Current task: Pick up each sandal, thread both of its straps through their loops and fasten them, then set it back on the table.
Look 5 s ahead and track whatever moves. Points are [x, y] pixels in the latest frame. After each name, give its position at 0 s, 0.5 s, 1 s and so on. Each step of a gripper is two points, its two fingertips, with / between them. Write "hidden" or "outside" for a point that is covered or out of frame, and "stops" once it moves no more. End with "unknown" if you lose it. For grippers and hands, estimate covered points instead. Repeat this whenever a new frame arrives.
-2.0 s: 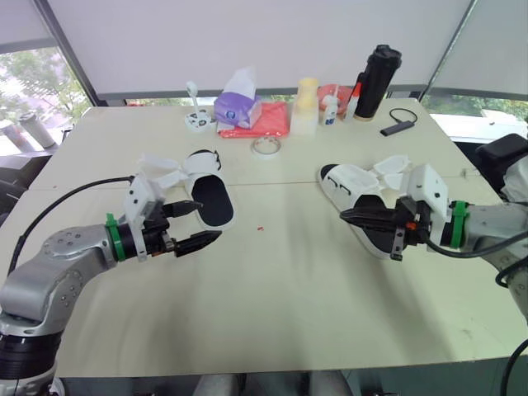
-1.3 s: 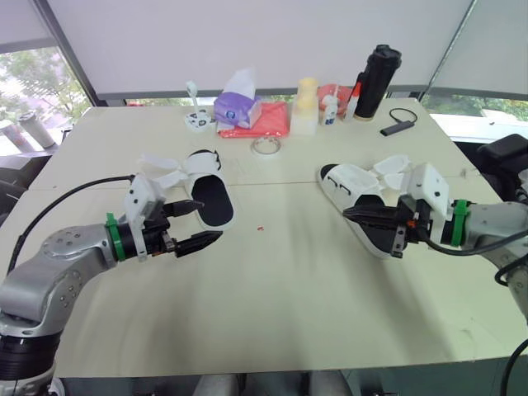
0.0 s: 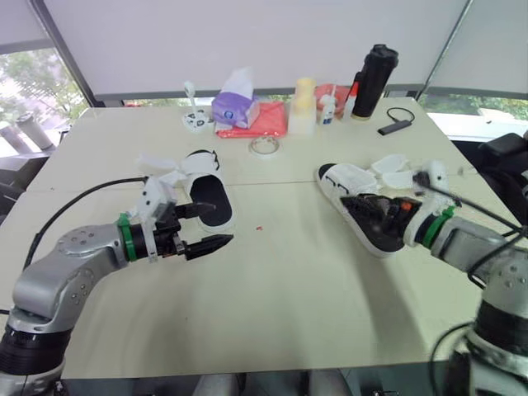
white sandal with black insole: [364, 205] [357, 203] [354, 202] [352, 200] [342, 205] [321, 219] [326, 258] [325, 245] stops
left gripper: [216, 206]/[233, 236] [217, 206]/[235, 235] [217, 205]/[236, 235] [216, 204]/[236, 234] [218, 204]/[238, 234] [222, 206]/[241, 236] [227, 205]/[245, 236] [229, 205]/[248, 237] [237, 214]/[253, 247] [245, 226]/[258, 262] [257, 229]/[259, 243]
right gripper: [340, 199]/[348, 207] [349, 178]/[361, 203] [343, 175]/[353, 197] [337, 172]/[344, 190] [323, 182]/[329, 196] [297, 213]/[305, 220] [295, 260]/[300, 260] [293, 242]/[299, 244] [287, 236]/[295, 241] [315, 249]/[323, 243] [334, 261]/[342, 227]

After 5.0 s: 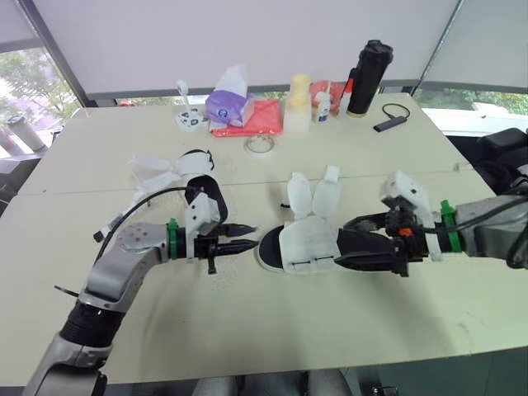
left gripper: [257, 229]/[259, 243] [267, 244]/[271, 247] [280, 245]/[284, 247] [288, 246]/[291, 250] stops
right gripper: [334, 261]/[342, 227] [311, 227]/[328, 195] [309, 223]/[328, 191] [316, 184]/[325, 180] [315, 162]/[322, 172] [308, 151]/[318, 167] [307, 138]/[317, 157] [309, 141]/[317, 158] [312, 170]/[318, 178] [310, 171]/[316, 179] [306, 154]/[311, 167]

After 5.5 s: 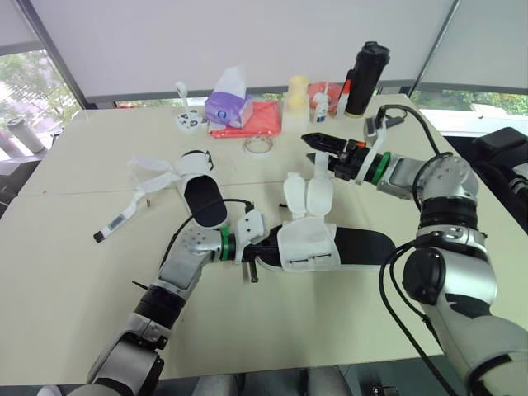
right gripper: [301, 137]/[306, 155] [305, 134]/[308, 142] [303, 172]/[306, 176] [302, 262]/[300, 246] [321, 306]/[311, 260] [353, 326]/[343, 275] [320, 304]/[324, 279] [306, 298]/[313, 285] [302, 298]/[307, 292] [299, 296]/[303, 295] [304, 285]/[308, 285]

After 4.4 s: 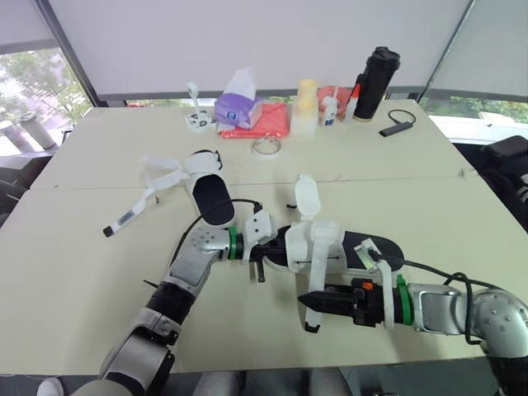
right gripper: [298, 298]/[302, 297] [303, 287]/[307, 287] [308, 254]/[311, 254] [313, 224]/[316, 225] [318, 229]/[321, 230] [313, 231]/[316, 232] [313, 234]/[316, 235] [315, 234]/[318, 234] [316, 243]/[319, 244] [325, 257]/[329, 252] [337, 272]/[341, 259]

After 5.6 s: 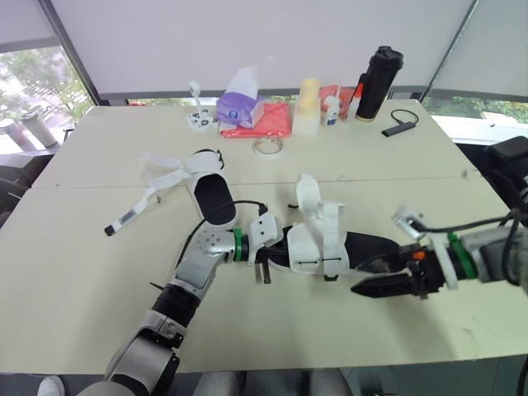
white sandal with black insole: [332, 248] [332, 248] [332, 248] [332, 248] [340, 258] [341, 259] [341, 258] [341, 255] stops
right gripper: [351, 289]/[356, 268] [333, 288]/[341, 271] [316, 286]/[326, 273] [310, 285]/[316, 282] [327, 320]/[330, 317] [348, 364]/[347, 357] [350, 337]/[349, 330] [322, 271]/[325, 268] [310, 217]/[315, 219] [311, 208]/[318, 207] [314, 224]/[325, 215]

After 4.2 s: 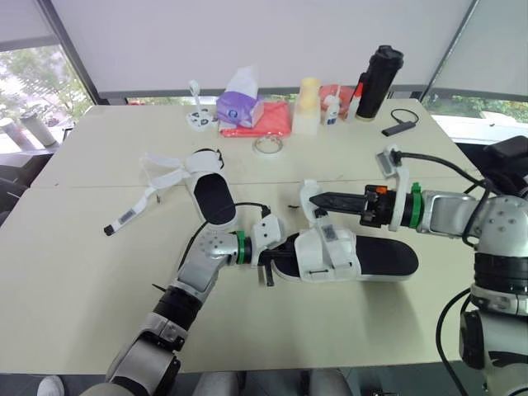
white sandal with black insole: [342, 254] [342, 254] [341, 253] [340, 250] [340, 247] [339, 243] stops
right gripper: [309, 199]/[314, 203] [312, 215]/[321, 210] [315, 230]/[328, 218] [319, 224]/[329, 217] [323, 219]/[330, 216] [327, 213]/[331, 215] [325, 204]/[329, 207] [323, 196]/[328, 199] [324, 199]/[328, 202] [325, 202]/[329, 204] [324, 206]/[328, 208]

